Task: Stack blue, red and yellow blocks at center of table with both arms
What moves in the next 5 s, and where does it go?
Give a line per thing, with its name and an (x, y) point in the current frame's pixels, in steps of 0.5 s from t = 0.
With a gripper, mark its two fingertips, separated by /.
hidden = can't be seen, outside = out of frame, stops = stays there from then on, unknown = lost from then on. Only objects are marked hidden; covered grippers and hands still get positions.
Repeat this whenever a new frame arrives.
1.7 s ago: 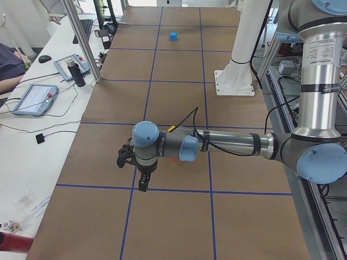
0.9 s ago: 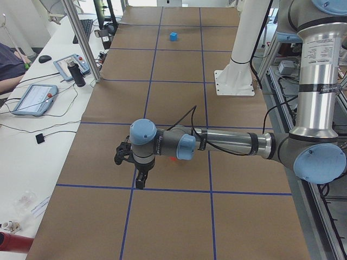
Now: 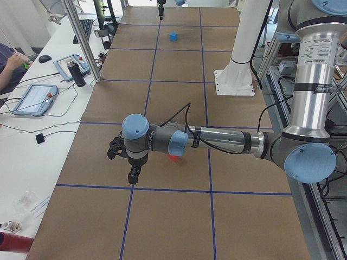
blue block: (173, 36) (173, 36) (173, 36) (173, 36) (173, 36) (173, 36) (166, 40) (159, 43) (157, 54) (157, 67) (159, 74)
robot's right gripper: (162, 19)/(160, 15) (164, 26)/(167, 22) (170, 31)/(173, 26) (174, 35)/(176, 30) (175, 36)/(177, 31) (174, 38)/(176, 33) (173, 37)/(175, 34) (163, 42)/(164, 39) (153, 60)/(153, 56) (158, 74)/(158, 69) (161, 78)/(161, 73)

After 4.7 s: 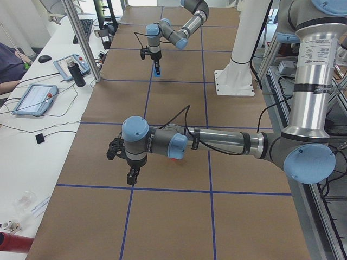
blue block: (157, 72) (159, 75) (162, 78) stops
robot's left gripper: (134, 182)/(141, 164) (134, 184)/(141, 165) (134, 185)/(142, 167) (133, 186)/(140, 168) (130, 173)/(136, 156) (146, 160)/(145, 144) (161, 153)/(164, 138) (166, 149)/(175, 137) (166, 152)/(176, 141) (167, 155)/(177, 144) (169, 155)/(179, 145)
robot's right gripper: (160, 76)/(160, 71) (162, 79)/(162, 74) (164, 81)/(164, 76) (164, 81)/(163, 74) (157, 72)/(158, 65) (151, 55)/(152, 48) (151, 46)/(151, 39) stops

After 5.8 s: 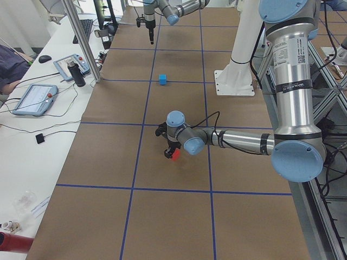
red block: (174, 154) (173, 146) (172, 137) (168, 111) (165, 86) (164, 72) stops
robot's left gripper: (170, 157)/(179, 148) (171, 154)/(177, 148) (165, 131)/(170, 125) (158, 98)/(161, 92) (164, 79)/(164, 74) (163, 73)/(163, 68) (163, 73)/(163, 68) (163, 75)/(163, 70) (163, 76)/(163, 71) (163, 76)/(163, 71) (163, 76)/(163, 68)
robot's right gripper: (153, 44)/(153, 38) (153, 44)/(153, 38) (153, 44)/(153, 37) (153, 43)/(153, 37) (153, 43)/(153, 36) (152, 39)/(152, 33) (153, 32)/(152, 26) (153, 30)/(153, 24) stops

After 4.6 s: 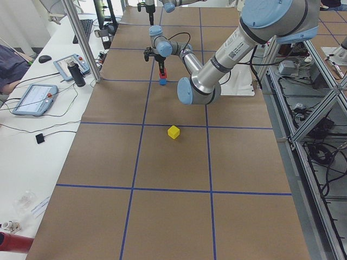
robot's left gripper: (163, 76)/(163, 71) (163, 76)/(163, 67) (158, 71)/(158, 62) (159, 88)/(163, 78) (161, 112)/(167, 101) (160, 125)/(167, 115) (162, 129)/(169, 119) (165, 132)/(172, 122) (167, 135)/(174, 125) (169, 136)/(176, 127) (172, 134)/(176, 128)
robot's right gripper: (153, 29)/(153, 23) (153, 28)/(153, 23) (154, 25)/(154, 20) (158, 18)/(158, 13) (164, 14)/(163, 10) (168, 14)/(167, 9) stops

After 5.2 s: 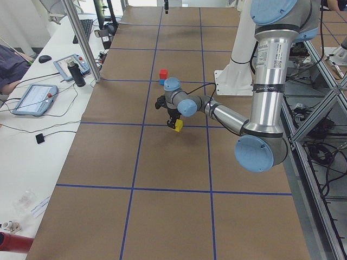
yellow block: (177, 125) (172, 104) (168, 83) (163, 63) (163, 65) (164, 66) stops
robot's left gripper: (173, 129)/(177, 123) (169, 94)/(172, 89) (164, 72)/(166, 67) (161, 68)/(162, 63) (161, 69)/(163, 64) (161, 70)/(163, 65) (162, 70)/(164, 65) (162, 71)/(164, 66) (162, 71)/(163, 67) (161, 71)/(163, 65) (159, 70)/(161, 62)

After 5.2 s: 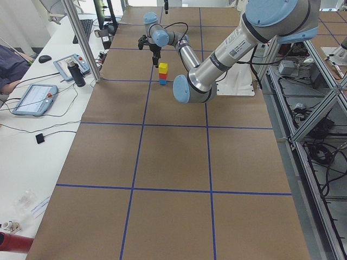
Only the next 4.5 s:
robot's left gripper: (157, 68)/(159, 59) (160, 75)/(163, 64) (156, 116)/(162, 105) (135, 175)/(145, 159) (132, 197)/(142, 178) (134, 187)/(140, 168) stops
robot's right gripper: (167, 13)/(166, 9) (167, 11)/(166, 7) (167, 10)/(167, 5) (167, 6)/(168, 1) (170, 4)/(171, 1) (172, 2)/outside stops

